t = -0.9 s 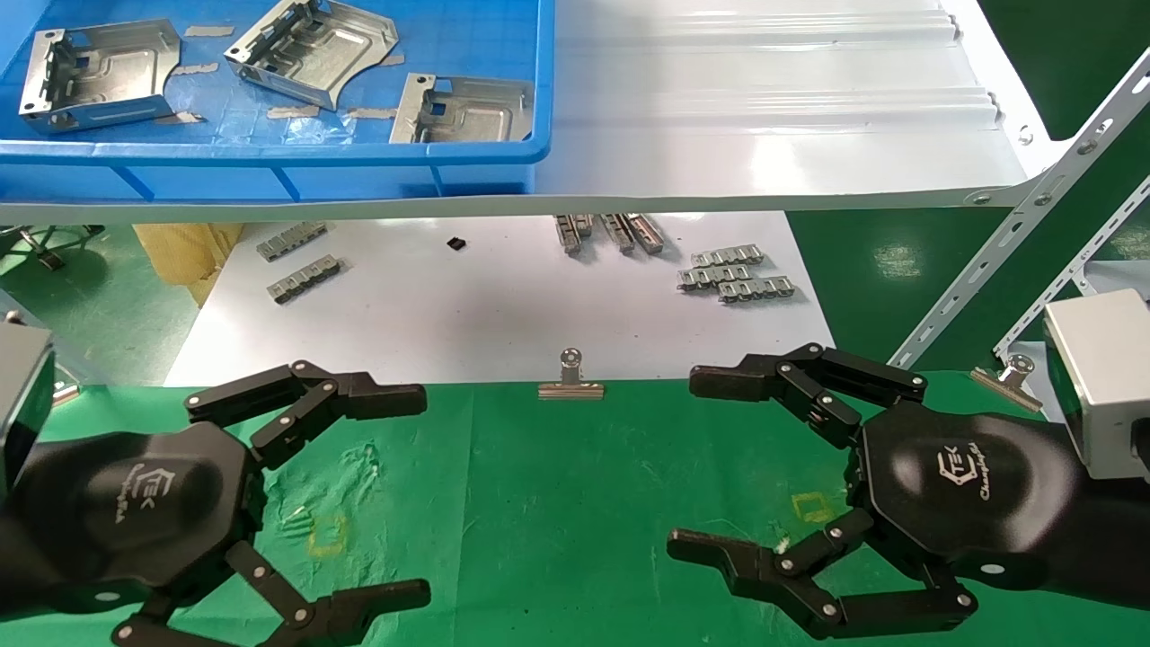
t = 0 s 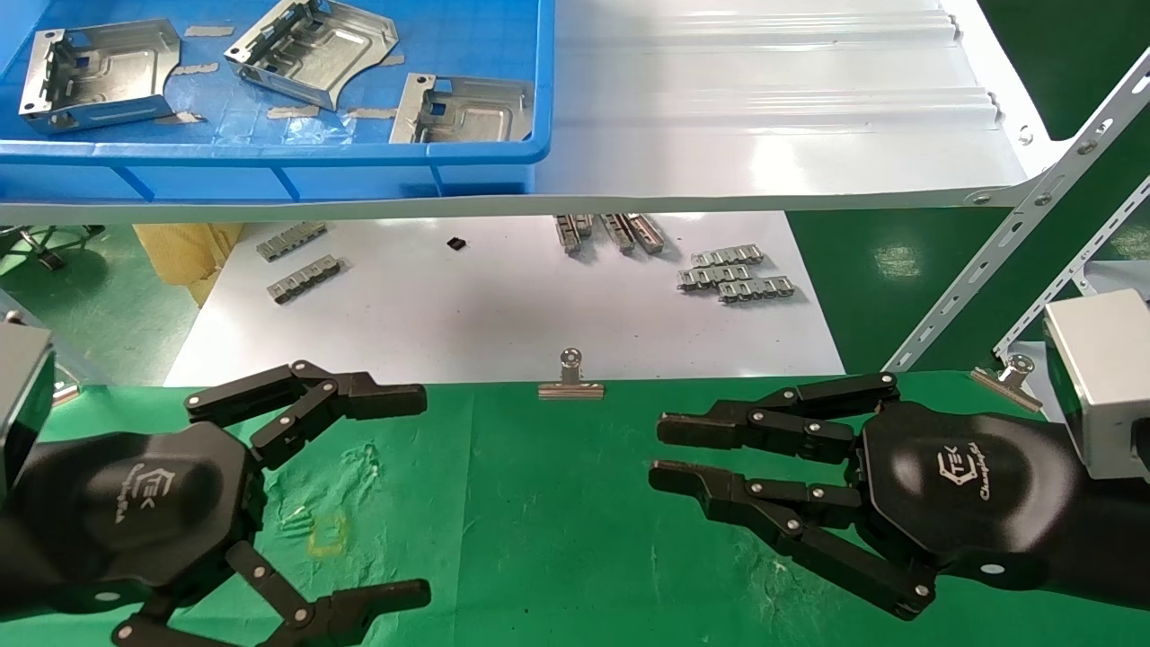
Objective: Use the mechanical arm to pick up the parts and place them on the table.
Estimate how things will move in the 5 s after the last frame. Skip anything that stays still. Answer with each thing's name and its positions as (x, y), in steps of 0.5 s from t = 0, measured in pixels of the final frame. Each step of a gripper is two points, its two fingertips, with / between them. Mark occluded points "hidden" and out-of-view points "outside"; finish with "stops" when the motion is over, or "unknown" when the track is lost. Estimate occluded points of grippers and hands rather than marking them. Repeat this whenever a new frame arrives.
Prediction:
silver metal bracket: (313, 50) (313, 50) (313, 50) (313, 50) (313, 50) (313, 50) (314, 50) (332, 22) (396, 123) (383, 363) (323, 529)
robot's left gripper: (424, 568)/(420, 408) (424, 568)/(420, 408) (434, 391)/(414, 255) outside (307, 7)/outside (290, 25)/outside (284, 15)/(255, 1) outside (368, 28)/(361, 14) (358, 302)/(356, 287) (325, 462)/(327, 449)
robot's right gripper: (658, 483)/(663, 423) (656, 459)/(658, 444) (656, 456)/(657, 447) (656, 456)/(657, 447) (656, 459)/(658, 444) (658, 484)/(663, 422) (672, 527)/(681, 391) (685, 550)/(694, 378) stops

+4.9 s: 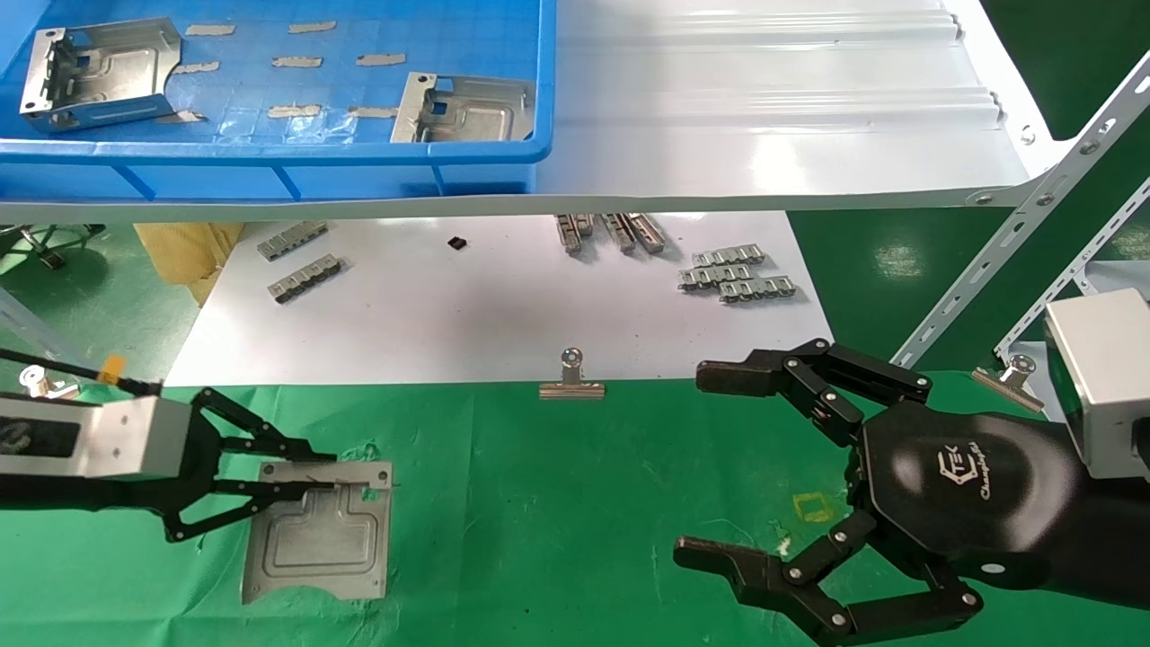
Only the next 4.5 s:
robot's left gripper: (327, 449)/(328, 435) (322, 467)/(323, 453) (329, 436)/(328, 407) (326, 415)/(315, 353) (355, 433)/(340, 347) (387, 450)/(372, 350) (409, 481)/(397, 364) (423, 548)/(417, 398) (425, 584)/(422, 417) (425, 576)/(421, 412)

